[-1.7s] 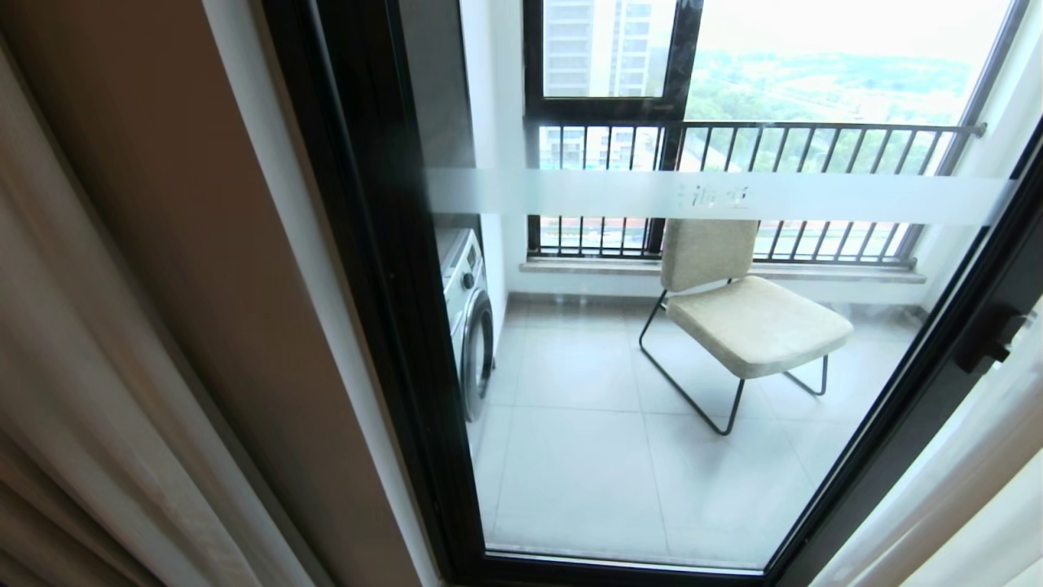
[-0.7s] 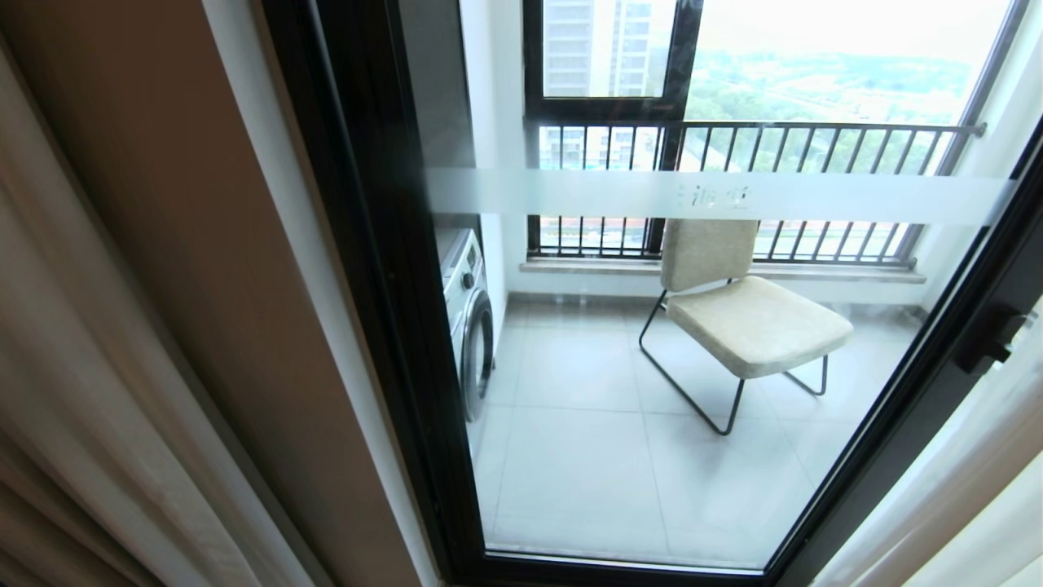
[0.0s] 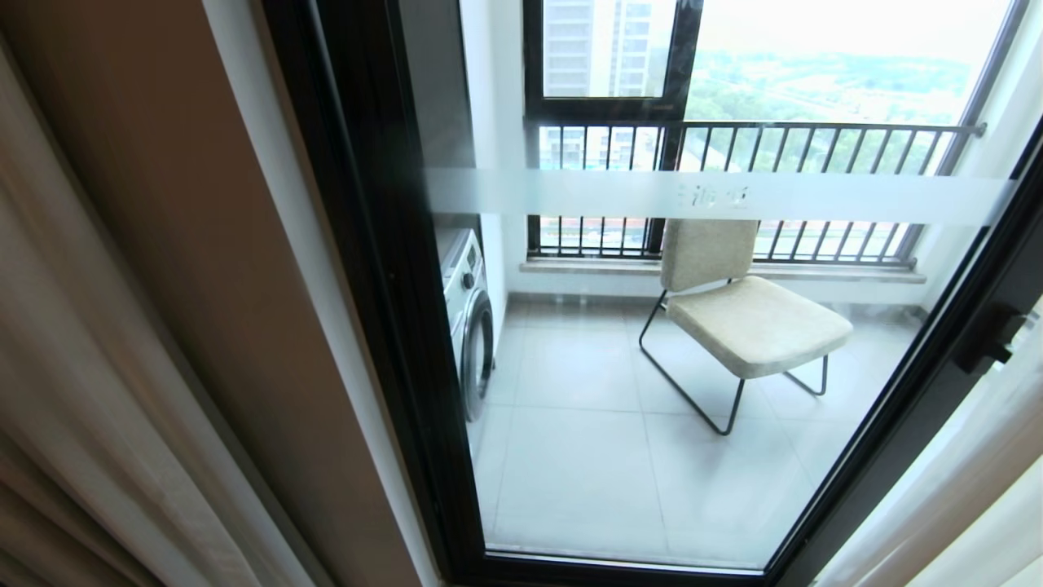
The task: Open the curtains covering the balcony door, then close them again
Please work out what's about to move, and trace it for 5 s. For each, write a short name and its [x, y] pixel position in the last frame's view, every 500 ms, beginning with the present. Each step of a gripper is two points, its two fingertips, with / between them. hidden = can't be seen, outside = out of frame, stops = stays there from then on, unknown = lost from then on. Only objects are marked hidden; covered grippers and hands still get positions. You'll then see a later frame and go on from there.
robot's left gripper: outside outside outside outside outside outside outside outside outside outside/[12, 119] outside/[18, 130]

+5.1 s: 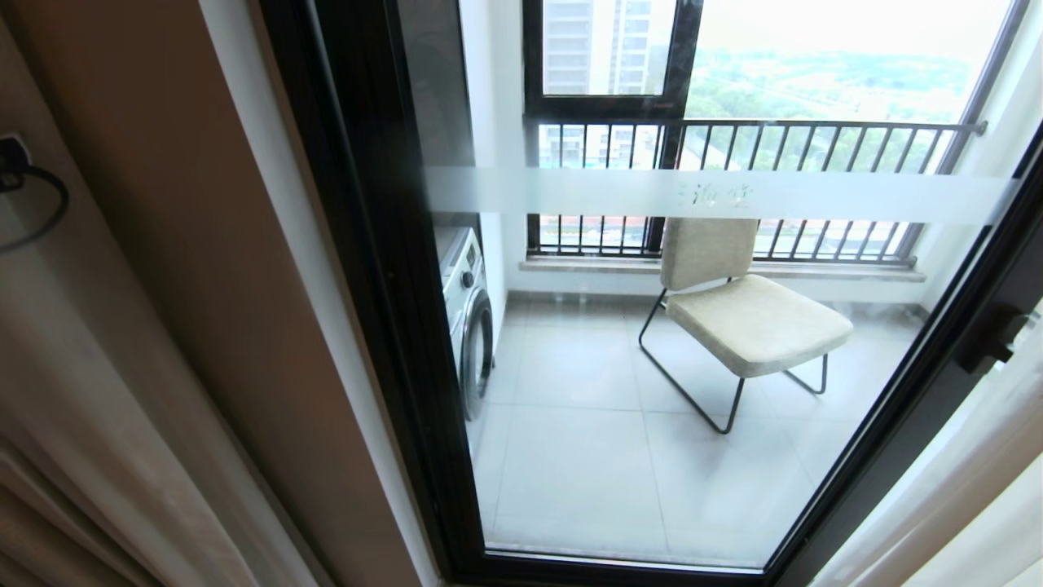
white sheer curtain: [101, 408] [101, 408] [101, 408] [99, 403] [98, 398] [100, 392] [123, 369] [149, 344] [165, 330] [170, 327] [174, 325]
robot's left gripper: outside/[20, 129] outside/[27, 117] outside outside outside outside [54, 27]/[57, 26] [186, 29]/[190, 28] [222, 37]/[225, 37] [243, 44]/[246, 44] [258, 52]/[262, 52]

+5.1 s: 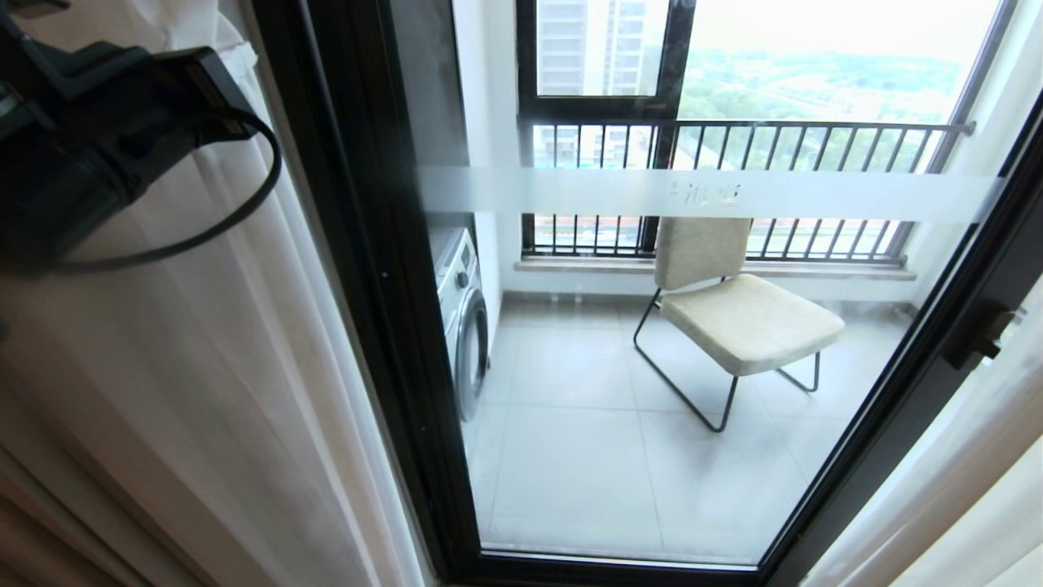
robot's left gripper: [260, 55]/[263, 54] [268, 62]/[271, 61] [282, 62]/[285, 62] [293, 56]/[296, 55] [292, 50]/[296, 49] [289, 49]/[292, 49] [280, 54]/[283, 54] [280, 59]/[283, 58] [274, 53]/[277, 53] [277, 48]/[280, 48] [285, 44]/[289, 43]

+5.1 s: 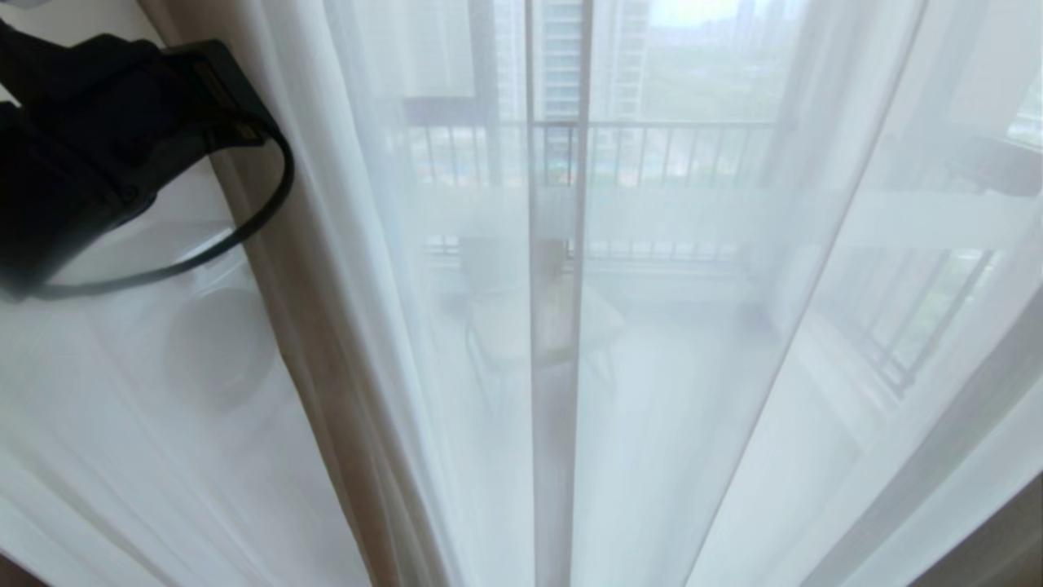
white sheer curtain: [184, 324] [203, 320] [199, 322] [212, 311] [257, 297] [268, 298] [278, 299] [269, 304] [220, 315] [183, 324] [176, 326]
robot's left gripper: [288, 45]/[291, 44] [294, 44]/[297, 43] [289, 15]/[292, 14] outside outside [648, 9]/[652, 9] [629, 26]/[633, 26] outside outside [244, 53]/[248, 53] [224, 112]/[227, 112]

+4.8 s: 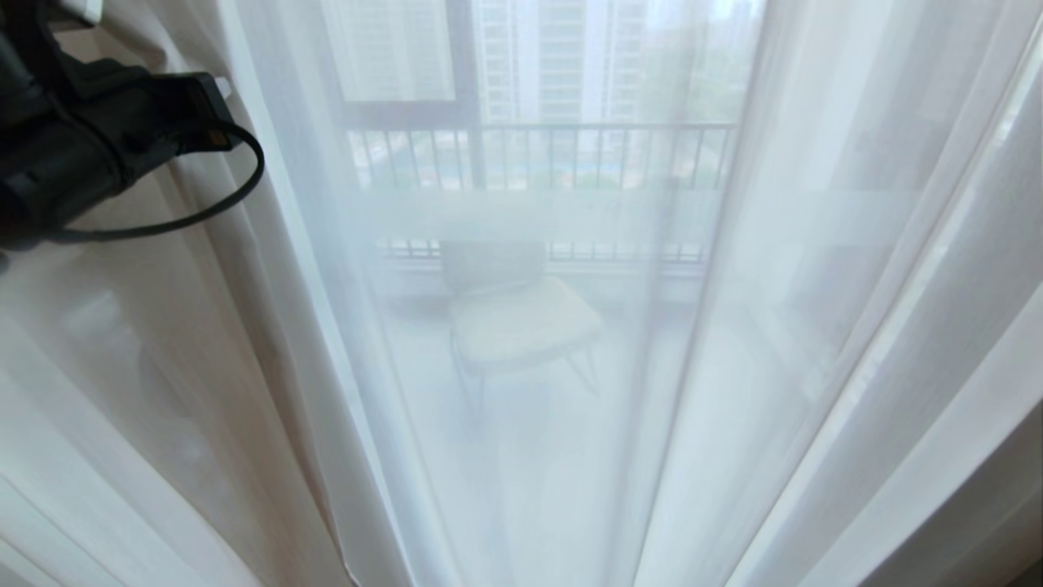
robot's left gripper: [228, 82]/[231, 82] [212, 122]/[215, 122] [205, 140]/[226, 139] [150, 141]/[227, 137] [13, 167]/[132, 156] outside/[39, 211] outside outside outside outside outside/[3, 470]

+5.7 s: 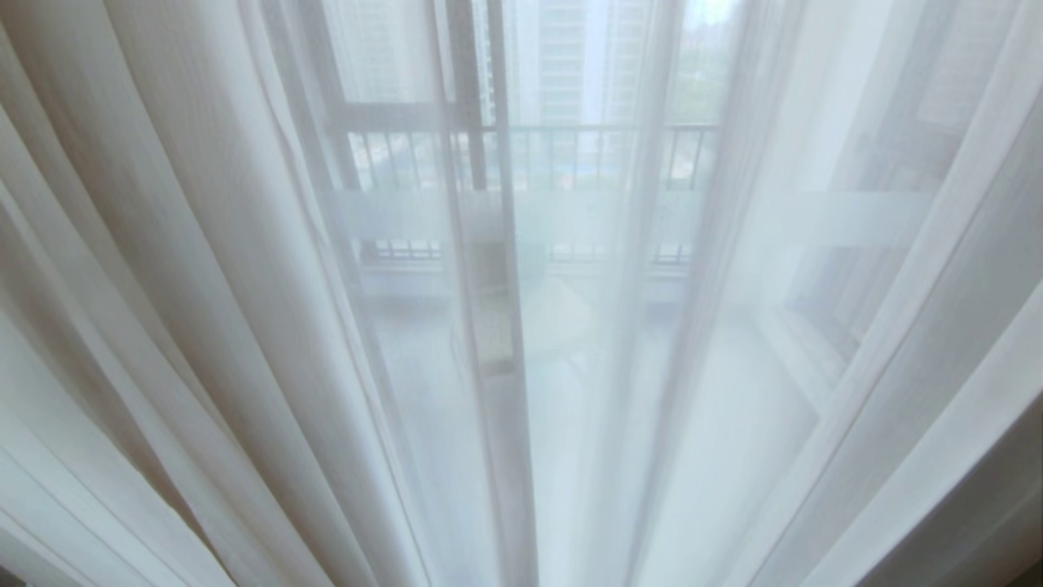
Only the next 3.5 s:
white sheer curtain: [178, 323] [178, 323] [178, 323] [178, 323] [178, 323] [178, 323] [176, 323] [217, 308]

